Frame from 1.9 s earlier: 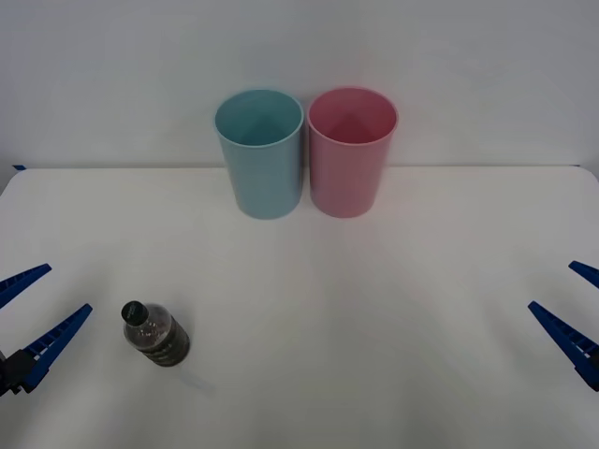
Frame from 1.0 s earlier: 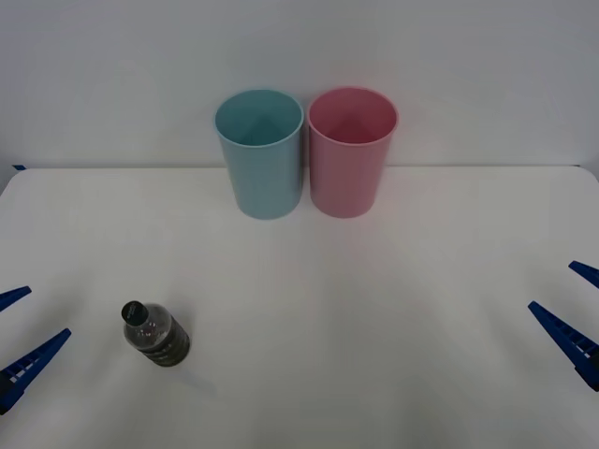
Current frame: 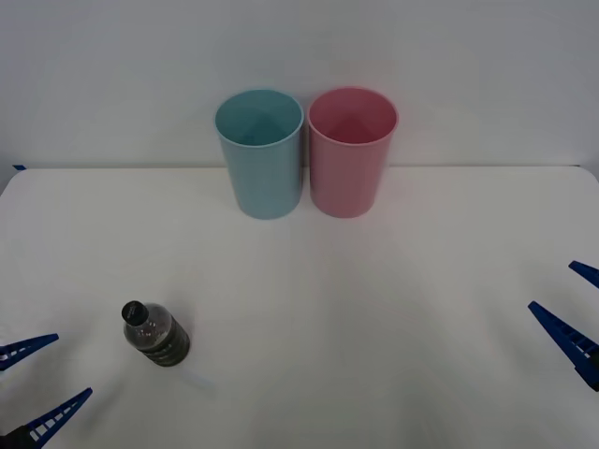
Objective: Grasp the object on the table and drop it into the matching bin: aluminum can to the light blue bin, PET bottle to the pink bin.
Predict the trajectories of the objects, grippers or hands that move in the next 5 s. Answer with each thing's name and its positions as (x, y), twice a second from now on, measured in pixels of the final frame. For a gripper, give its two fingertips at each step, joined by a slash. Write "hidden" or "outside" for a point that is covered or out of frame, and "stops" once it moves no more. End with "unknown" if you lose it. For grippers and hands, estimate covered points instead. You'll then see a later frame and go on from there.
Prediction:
PET bottle with black cap: (156, 335) (156, 335) (156, 335) (156, 335) (156, 335) (157, 336) (154, 328) (143, 311) (130, 281) (139, 230) (158, 172)
robot's left gripper: (86, 389)/(55, 339) (111, 388)/(79, 341) (143, 378)/(108, 334) (171, 363)/(135, 321) (191, 350)/(154, 311) (188, 346)/(158, 314) (174, 332)/(166, 324) (163, 315)/(155, 308) (151, 273)/(142, 267) (160, 224)/(152, 219) (182, 167)/(174, 162)

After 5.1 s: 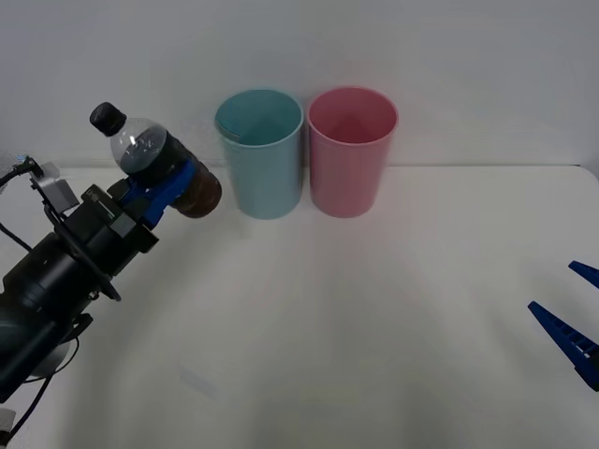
PET bottle with black cap: (161, 164) (187, 108) (234, 61) (280, 38) (333, 34) (362, 35) (368, 63) (358, 143) (354, 153) (351, 164) (351, 164)
robot's left gripper: (184, 159)/(176, 154) (211, 106)/(203, 101) (255, 55)/(247, 51) (300, 33)/(292, 29) (352, 34)/(342, 28) (379, 35)/(369, 28) (392, 40)/(371, 27) (404, 44)/(353, 12) (372, 42)/(322, 12) (320, 68)/(271, 37) (249, 104)/(202, 69)

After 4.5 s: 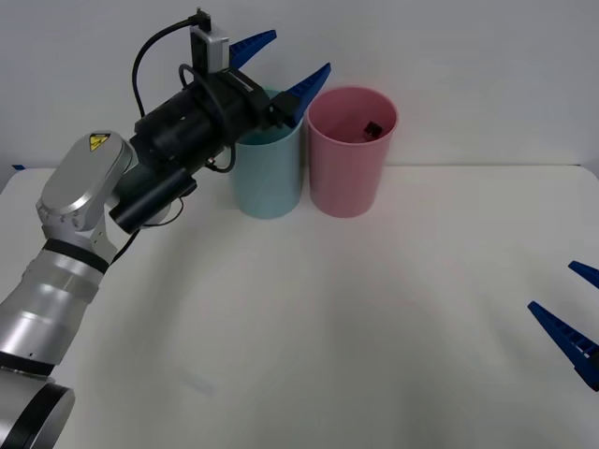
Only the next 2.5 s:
robot's left gripper: (324, 66)/(275, 35) (255, 101)/(208, 67) (162, 158)/(118, 117) (80, 230)/(38, 183) (38, 299)/outside (23, 352)/outside

